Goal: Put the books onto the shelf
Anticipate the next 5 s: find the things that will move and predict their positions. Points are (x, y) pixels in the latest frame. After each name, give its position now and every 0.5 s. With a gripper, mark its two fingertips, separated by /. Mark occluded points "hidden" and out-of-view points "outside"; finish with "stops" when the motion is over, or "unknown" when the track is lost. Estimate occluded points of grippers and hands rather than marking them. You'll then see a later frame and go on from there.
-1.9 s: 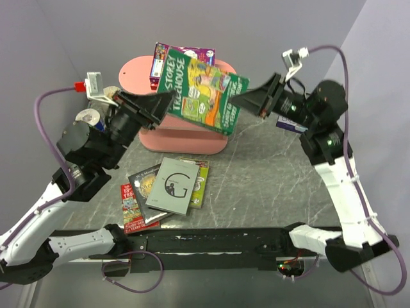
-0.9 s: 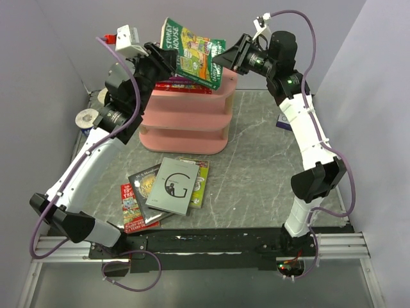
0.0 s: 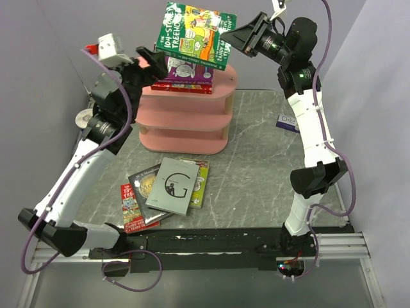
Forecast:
green Treehouse book: (195, 36) (193, 42) (191, 48) (190, 52) (189, 55) stops
robot's left gripper: (137, 59)/(162, 51) (91, 82)/(108, 63) (111, 91)/(128, 75) (116, 92)/(133, 77) (117, 92)/(134, 77) (115, 67)/(130, 51) (151, 60)/(156, 54) (145, 53)/(150, 46) (148, 54)/(153, 48) (150, 58)/(155, 52) (154, 61)/(158, 56)
robot's right gripper: (222, 35)/(224, 37) (217, 41)/(218, 43) (214, 45)/(216, 47) (213, 49)/(215, 51) (214, 47)/(220, 55) (232, 46)/(242, 53) (221, 65)/(227, 68) (219, 65)/(226, 69) (214, 65)/(220, 68) stops

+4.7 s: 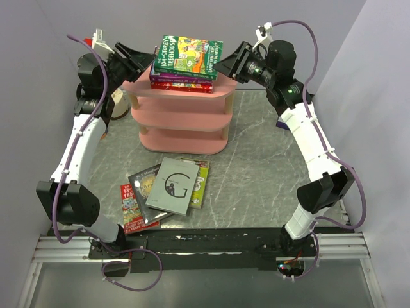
robot's left gripper: (151, 61)/(156, 55) (154, 63)/(158, 59) (152, 64)/(155, 61) (150, 64)/(154, 61) (149, 65)/(154, 60) (146, 65)/(151, 59) (137, 69)/(144, 60) (143, 72)/(149, 63) (148, 71)/(152, 65) stops
robot's right gripper: (213, 66)/(219, 69) (212, 66)/(218, 69) (210, 67)/(215, 69) (208, 64)/(214, 67) (207, 64)/(214, 67) (206, 65)/(214, 69) (210, 73)/(218, 77) (208, 74)/(216, 78) (206, 75)/(214, 78) stops

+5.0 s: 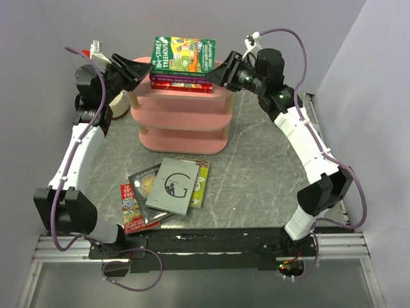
robot's left gripper: (150, 69)/(153, 65) (150, 69)/(154, 65) (150, 71)/(154, 67) (150, 73)/(155, 68) (150, 73)/(154, 68) (149, 74)/(155, 67) (143, 74)/(150, 65) (135, 73)/(142, 63) (136, 77)/(143, 66) stops
robot's right gripper: (204, 76)/(212, 79) (205, 79)/(212, 82) (204, 83)/(212, 85) (205, 83)/(212, 85) (205, 80)/(213, 83) (204, 80)/(213, 83) (206, 78)/(217, 82) (224, 79)/(224, 79) (223, 76)/(223, 76) (218, 75)/(218, 75) (215, 76)/(215, 76)

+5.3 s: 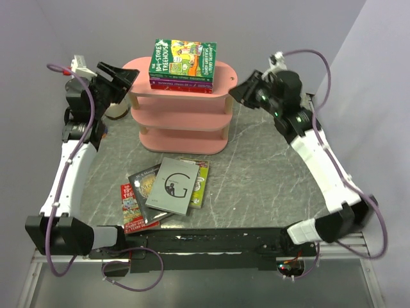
grey book with letter G: (173, 186) (173, 186) (173, 186) (175, 185) (176, 188) (183, 196) (189, 195) (191, 198) (191, 200) (177, 162) (173, 148)
robot's left gripper: (128, 83)/(136, 70) (147, 176)/(159, 164) (148, 191)/(162, 179) (154, 189)/(165, 180) (155, 191)/(162, 185) (160, 185)/(170, 176) (167, 181)/(174, 176) (170, 181)/(175, 178) (175, 180)/(174, 180) (155, 155)/(155, 153) (140, 141)/(139, 139)
robot's right gripper: (230, 91)/(234, 93) (214, 173)/(224, 173) (195, 190)/(204, 191) (188, 192)/(197, 195) (188, 190)/(188, 190) (198, 204)/(199, 205) (204, 200)/(204, 201) (208, 201)/(208, 201) (209, 202)/(209, 202) (217, 172)/(222, 169) (229, 174)/(235, 172)

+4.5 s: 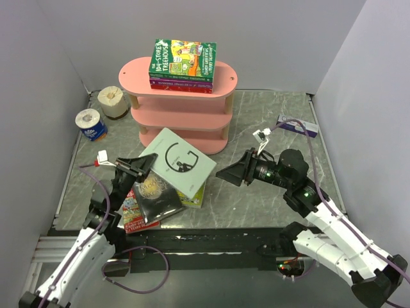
grey book with letter G: (177, 162) (173, 149) (170, 135) (167, 121) (169, 118) (172, 115) (176, 113) (177, 114) (174, 118) stops
robot's left gripper: (155, 155)/(155, 153) (140, 141)/(139, 138) (141, 121)/(140, 119) (145, 118)/(144, 116) (144, 107)/(144, 105) (149, 114)/(149, 105) (153, 117)/(157, 105) (156, 122)/(161, 110) (152, 140)/(160, 128) (147, 142)/(155, 130) (153, 135)/(158, 125)
robot's right gripper: (217, 172)/(222, 169) (229, 174)/(235, 172) (229, 176)/(237, 174) (230, 175)/(238, 173) (228, 174)/(236, 173) (226, 173)/(233, 171) (224, 172)/(231, 171) (223, 172)/(230, 171) (222, 172)/(229, 171) stops

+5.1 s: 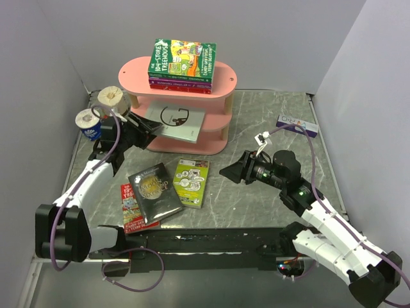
grey book with letter G: (174, 119) (177, 118) (176, 118) (175, 118) (174, 117) (174, 115) (174, 114) (176, 113) stops
robot's left gripper: (156, 135)/(161, 124) (161, 133)/(168, 122) (156, 130)/(163, 120) (146, 137)/(154, 127) (137, 144)/(146, 134) (140, 148)/(148, 138) (135, 146)/(139, 141) (151, 131)/(151, 131) (155, 126)/(155, 126) (134, 110)/(134, 110) (141, 116)/(141, 116)
robot's right gripper: (220, 170)/(227, 170) (217, 167)/(219, 166) (193, 160)/(193, 160) (185, 151)/(185, 151) (185, 141)/(185, 141) (190, 134)/(190, 134) (200, 160)/(200, 160) (210, 167)/(210, 167) (215, 170)/(215, 170) (202, 149)/(202, 149) (197, 141)/(197, 141)

